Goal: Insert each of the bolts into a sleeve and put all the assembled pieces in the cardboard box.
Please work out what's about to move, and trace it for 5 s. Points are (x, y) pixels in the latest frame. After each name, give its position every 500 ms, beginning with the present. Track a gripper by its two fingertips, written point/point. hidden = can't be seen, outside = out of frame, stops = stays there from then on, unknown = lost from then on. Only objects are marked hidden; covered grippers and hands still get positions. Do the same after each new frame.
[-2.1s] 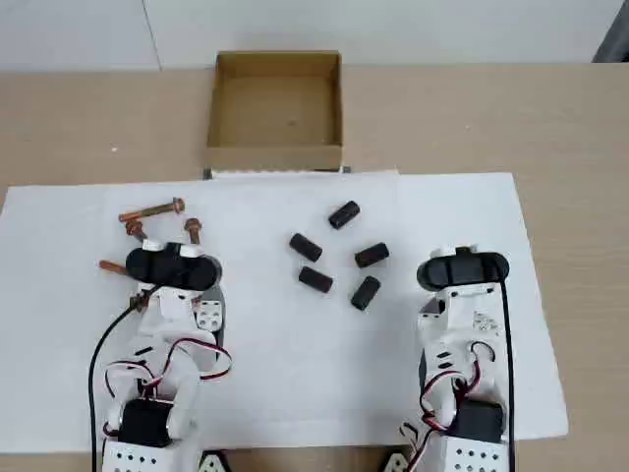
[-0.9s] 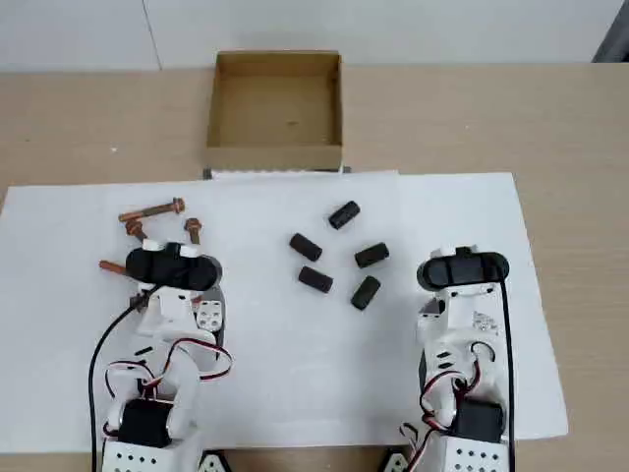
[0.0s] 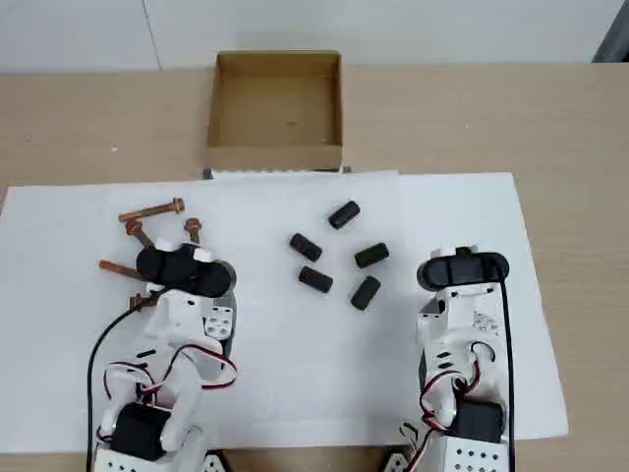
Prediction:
copper-colored flange bolt: (196, 250) hidden hidden (196, 250) (196, 250) (196, 250) (196, 250) (196, 250) (198, 250) (198, 248) (188, 231)
left gripper: (214, 262)/(223, 263) (195, 244)/(203, 246) (186, 210)/(196, 211) (134, 197)/(148, 196) (140, 222)/(159, 224) (153, 231)/(175, 230) (170, 232)/(195, 232) (183, 238)/(207, 240) (190, 240)/(210, 242) (194, 238)/(207, 240) (183, 220)/(194, 222)
right gripper: (439, 285)/(448, 284) (439, 285)/(448, 284) (439, 285)/(448, 284) (456, 283)/(465, 283) (463, 259)/(473, 260) (464, 262)/(474, 263) (463, 265)/(473, 266) (463, 265)/(473, 266) (463, 265)/(473, 266) (462, 267)/(473, 266) (431, 245)/(447, 241)

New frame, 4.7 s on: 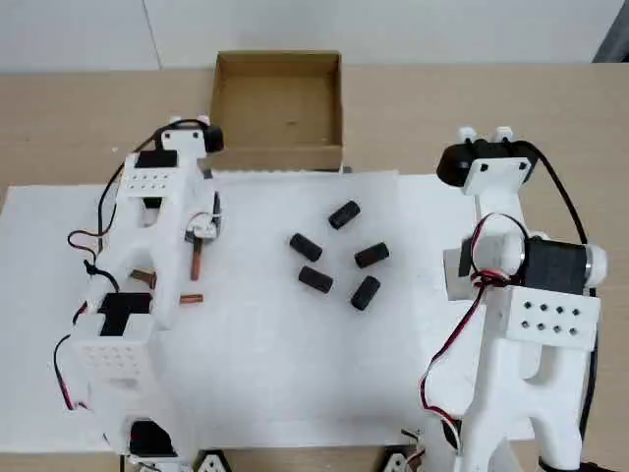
copper-colored flange bolt: (198, 247) (181, 220) (176, 220) (171, 220) (147, 224) (143, 224) (155, 219) (171, 214) (188, 222) (202, 249) (216, 275)
black cylindrical sleeve: (306, 247) (306, 247) (306, 247) (306, 247) (306, 247) (306, 247) hidden hidden hidden hidden (342, 300)
left gripper: (194, 237)/(204, 239) (176, 209)/(188, 210) (171, 209)/(183, 210) (166, 209)/(178, 209) (140, 214)/(152, 213) (137, 214)/(148, 213) (148, 209)/(160, 208) (165, 202)/(177, 202) (181, 208)/(194, 208) (192, 236)/(207, 233) (203, 263)/(220, 258)
right gripper: (461, 267)/(473, 266) (412, 230)/(430, 224) (355, 236)/(376, 225) (299, 242)/(321, 226) (295, 248)/(316, 233) (299, 252)/(313, 239) (305, 235)/(319, 222) (327, 217)/(343, 207) (351, 225)/(370, 217) (343, 260)/(362, 250) (335, 294)/(355, 284)

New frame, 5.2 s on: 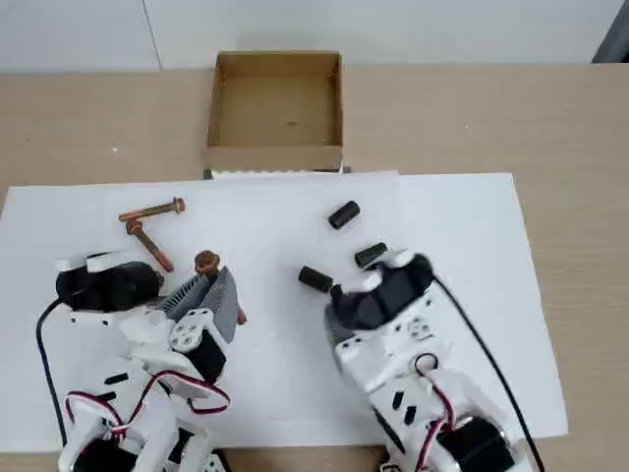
copper-colored flange bolt: (222, 286) (242, 281) (259, 277) (268, 277) (273, 278) (279, 290) (284, 302) (287, 311) (291, 319) (294, 326) hidden
black cylindrical sleeve: (342, 300) (311, 315) (297, 320) (296, 320) (296, 323) hidden hidden hidden hidden hidden hidden
left gripper: (207, 273)/(225, 267) (226, 268)/(246, 260) (243, 265)/(263, 257) (252, 263)/(272, 256) (258, 262)/(278, 256) (264, 277)/(285, 272) (268, 289)/(291, 286) (269, 290)/(294, 294) (269, 291)/(297, 301) (259, 287)/(288, 301) (206, 264)/(230, 270)
right gripper: (331, 308)/(352, 297) (300, 323)/(320, 310) (285, 328)/(306, 313) (284, 327)/(306, 314) (285, 328)/(307, 316) (286, 328)/(308, 316) (287, 329)/(309, 316) (287, 329)/(308, 316) (286, 330)/(308, 317) (294, 326)/(316, 313) (334, 302)/(355, 292)

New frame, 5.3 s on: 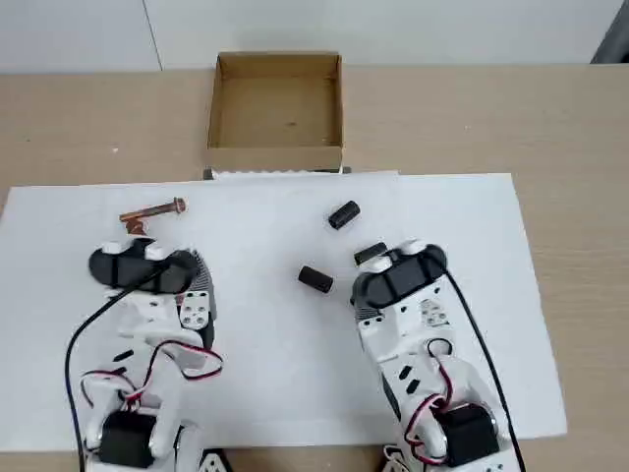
copper-colored flange bolt: hidden hidden (364, 172) (324, 98) (310, 110) hidden hidden hidden (316, 122) stops
black cylindrical sleeve: hidden hidden (364, 172) (323, 95) (308, 105) hidden hidden hidden (316, 124) stops
left gripper: (174, 250)/(196, 251) (178, 267)/(197, 269) (181, 281)/(197, 285) (184, 286)/(196, 289) stops
right gripper: (358, 287)/(378, 279) (360, 236)/(381, 229) (354, 179)/(375, 173) (316, 100)/(333, 95) (300, 108)/(316, 103) (296, 109)/(321, 101) (298, 150)/(322, 140) (300, 191)/(323, 179) (302, 227)/(323, 213) (302, 245)/(323, 230) (302, 263)/(322, 248)

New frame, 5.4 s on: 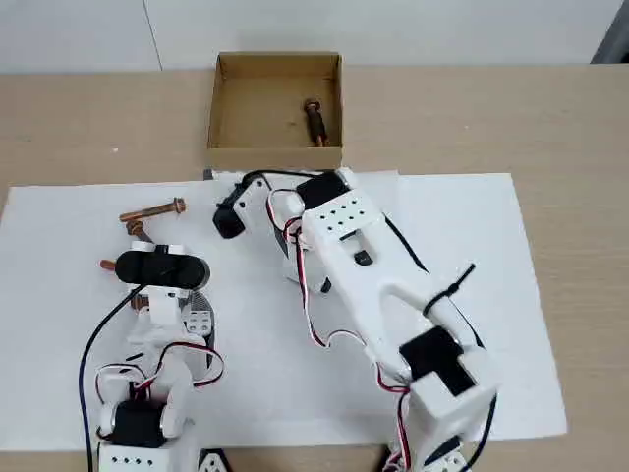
left gripper: (184, 286)/(196, 289) (184, 286)/(196, 289) (184, 286)/(196, 289) (184, 286)/(196, 289) (181, 284)/(193, 286) (166, 271)/(178, 273) (151, 259)/(163, 260) (145, 238)/(159, 241) (136, 219)/(150, 226) (127, 207)/(138, 222) (143, 196)/(151, 216)
right gripper: (302, 277)/(321, 262) (306, 284)/(320, 270) (318, 279)/(332, 266) (330, 274)/(344, 262) (348, 274)/(363, 262) (394, 290)/(411, 280) (441, 306)/(459, 299) (460, 312)/(479, 305) stops

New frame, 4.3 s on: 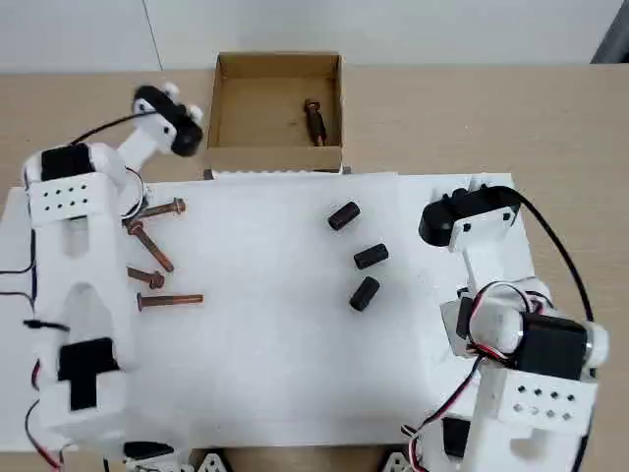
copper-colored flange bolt: (153, 210) (153, 210) (153, 210) (153, 210) (153, 210) (153, 207) (156, 200) (154, 193) stops
left gripper: (121, 212)/(134, 224) (137, 199)/(145, 218) (153, 192)/(160, 213) (157, 192)/(163, 214) (157, 197)/(162, 220) (160, 199)/(164, 219) (161, 194)/(165, 207) (158, 186)/(163, 197) (157, 184)/(161, 195) stops

